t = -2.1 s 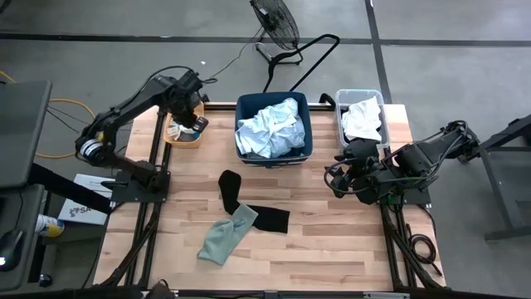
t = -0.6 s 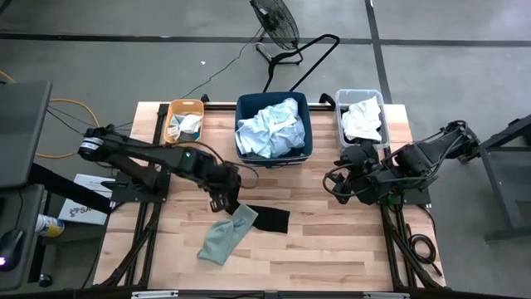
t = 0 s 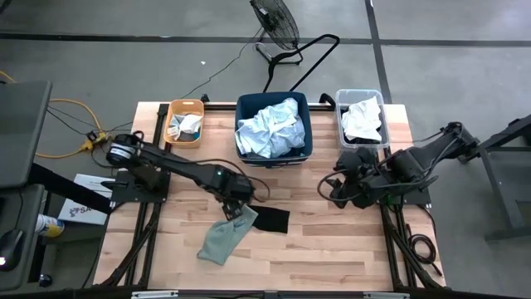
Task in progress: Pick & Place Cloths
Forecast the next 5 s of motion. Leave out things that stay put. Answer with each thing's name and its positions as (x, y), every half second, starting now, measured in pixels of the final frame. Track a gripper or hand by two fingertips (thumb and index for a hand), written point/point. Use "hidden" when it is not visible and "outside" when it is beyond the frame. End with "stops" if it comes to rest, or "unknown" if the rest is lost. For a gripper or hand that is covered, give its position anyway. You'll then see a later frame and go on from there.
black sock: (251, 206) (251, 206) (253, 205) (251, 203) (242, 182) (234, 161) (221, 135) (206, 120) (192, 116) (189, 112) (186, 107)
robot's left gripper: (225, 192)/(231, 203) (223, 196)/(228, 208) (229, 198)/(230, 202) (224, 195)/(225, 195) (225, 183)/(225, 183) (211, 162)/(211, 162) (199, 122)/(199, 122) (181, 101)/(181, 101) (163, 101)/(163, 101) (154, 91)/(154, 91) (151, 86)/(151, 86)

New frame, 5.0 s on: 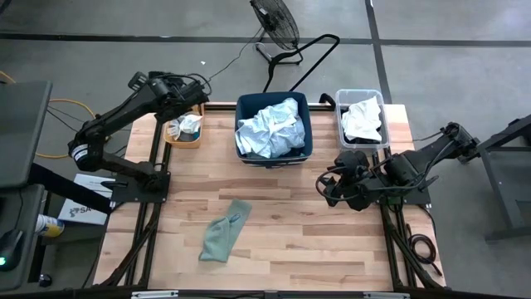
black sock: (186, 107) (187, 112) (188, 117) (188, 121) (188, 123) (187, 125) stops
robot's left gripper: (151, 86)/(151, 86) (157, 111)/(157, 111) (178, 127)/(178, 127) (184, 125)/(184, 125) (188, 122)/(188, 122) (188, 130)/(188, 130) (187, 135)/(190, 136) (181, 130)/(194, 135) (180, 121)/(194, 126) (181, 115)/(191, 118) (187, 118)/(192, 119)

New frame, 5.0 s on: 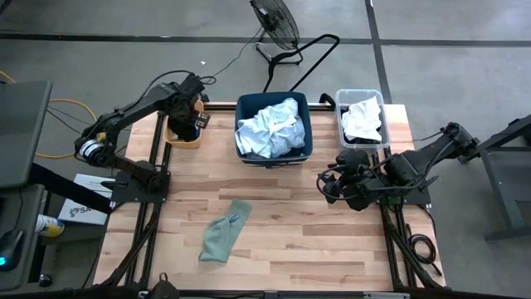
robot's left gripper: (187, 118)/(192, 119) (209, 145)/(210, 146) (213, 184)/(213, 186) (222, 203)/(220, 210) (226, 220)/(220, 235) (228, 222)/(222, 236) (233, 229)/(228, 241) (232, 235)/(232, 236) (216, 217)/(216, 217) (194, 169)/(195, 170) (192, 138)/(192, 138)
robot's right gripper: (319, 174)/(328, 166) (321, 174)/(329, 166) (321, 176)/(329, 167) (322, 182)/(329, 172) (322, 183)/(329, 173) (322, 184)/(329, 174) stops

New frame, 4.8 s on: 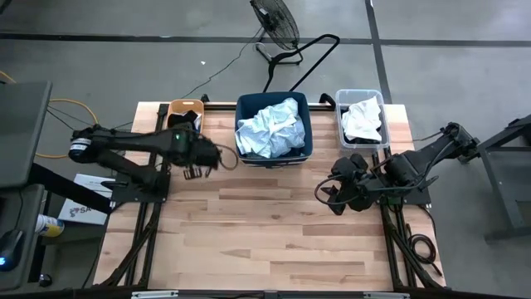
green sock: hidden (197, 137) (197, 133) (197, 130) (197, 129) (193, 125) (189, 126) stops
human hand: outside outside outside outside outside outside outside (156, 295)/(162, 287) (160, 285)/(169, 268) (159, 285)/(168, 265) (158, 297)/(160, 277)
robot's left gripper: (192, 148)/(192, 149) (193, 129)/(193, 130) (194, 124)/(194, 124) (193, 125)/(194, 125) (194, 125)/(194, 125) (184, 110)/(184, 110) (177, 110)/(177, 110) (185, 117)/(185, 117) (188, 125)/(188, 125) (186, 123)/(194, 125) (185, 111)/(196, 115)
robot's right gripper: (322, 188)/(328, 178) (318, 182)/(323, 174) (316, 174)/(316, 172) (323, 171)/(323, 171) stops

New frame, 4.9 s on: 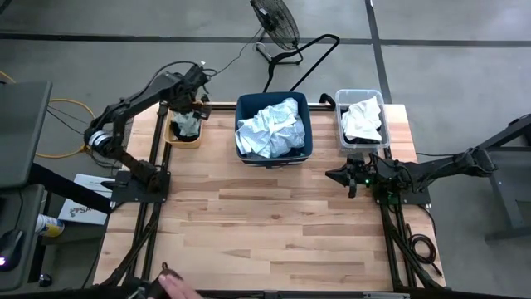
human hand: (158, 297)/(160, 277) outside outside outside (168, 297)/(171, 292) outside outside outside outside outside outside
robot's left gripper: (184, 112)/(195, 115) (190, 120)/(200, 126) (198, 127)/(207, 134) (198, 126)/(202, 129) (187, 127)/(187, 127) (185, 132)/(186, 133) (178, 128)/(189, 134) (182, 125)/(194, 132) (223, 134)/(228, 147) (233, 159)/(235, 172) (221, 171)/(217, 185)

